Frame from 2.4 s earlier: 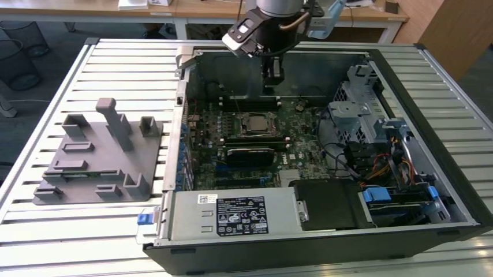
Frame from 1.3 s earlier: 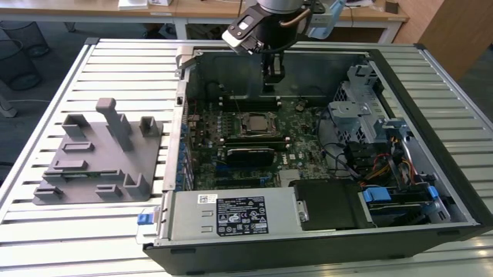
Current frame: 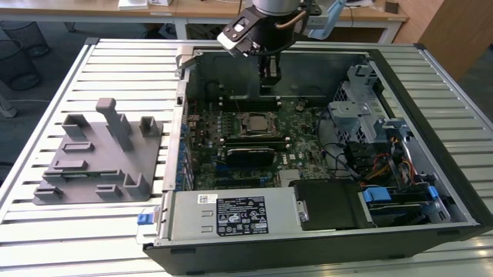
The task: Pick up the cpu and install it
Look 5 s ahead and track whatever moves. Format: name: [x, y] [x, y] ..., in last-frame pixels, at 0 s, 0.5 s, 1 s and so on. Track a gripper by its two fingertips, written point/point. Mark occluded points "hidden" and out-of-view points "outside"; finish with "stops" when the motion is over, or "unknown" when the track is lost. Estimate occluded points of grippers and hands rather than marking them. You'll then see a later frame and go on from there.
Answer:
gripper: [263, 98]/[263, 98] [262, 98]/[262, 98] [260, 99]/[260, 98] [259, 100]/[259, 100] [258, 101]/[258, 101] [256, 102]/[256, 102] [255, 105]/[255, 105] [255, 107]/[255, 107] [255, 109]/[255, 109] stops

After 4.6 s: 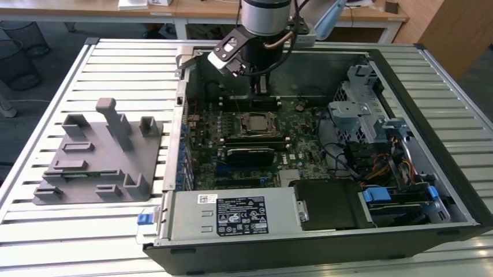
gripper: [255, 111]/[255, 111] [254, 112]/[254, 112] [253, 113]/[253, 112] [251, 115]/[251, 114] [250, 117]/[250, 117] [250, 120]/[250, 120] [249, 122]/[249, 122] [249, 124]/[249, 124] [249, 126]/[249, 126] stops

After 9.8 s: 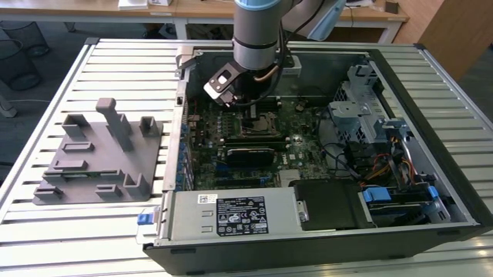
metal CPU socket retention plate: [247, 121] [248, 121] [249, 120] [250, 120] [251, 120] [252, 120] [252, 120] [253, 120] [255, 121] stops

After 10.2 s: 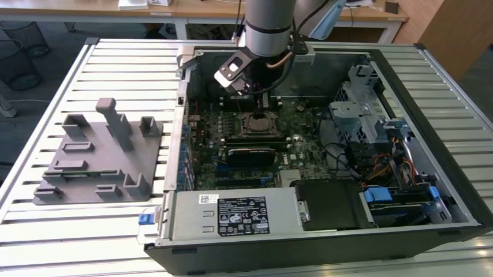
gripper: [257, 121]/[257, 121] [257, 121]/[257, 121] [257, 121]/[257, 120] [257, 120]/[257, 120] [257, 120]/[257, 120] [257, 120]/[257, 120] [258, 117]/[258, 117] [258, 113]/[258, 113] [259, 108]/[259, 108] stops

